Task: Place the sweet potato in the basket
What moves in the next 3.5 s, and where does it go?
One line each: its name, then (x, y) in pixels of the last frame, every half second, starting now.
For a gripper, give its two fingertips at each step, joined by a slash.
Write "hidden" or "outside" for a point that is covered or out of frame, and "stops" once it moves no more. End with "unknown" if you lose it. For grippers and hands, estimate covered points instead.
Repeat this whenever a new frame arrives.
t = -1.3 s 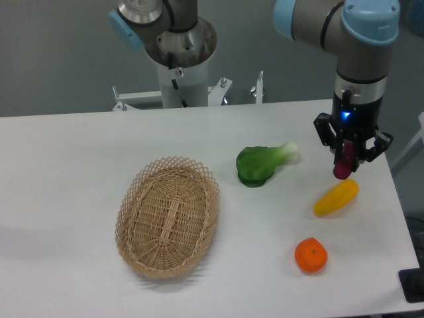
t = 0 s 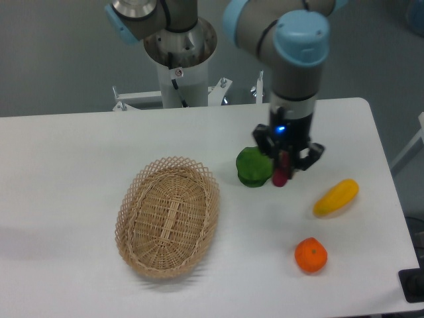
purple sweet potato: (282, 169) (227, 191) (193, 205) (177, 213) (183, 215) stops
gripper: (289, 173)/(280, 170) (236, 194)/(227, 192) (191, 210)/(182, 208) (188, 214)/(176, 210) (205, 221)/(170, 211) (280, 216)/(240, 207) (339, 181)/(296, 166) (358, 166)/(316, 151)

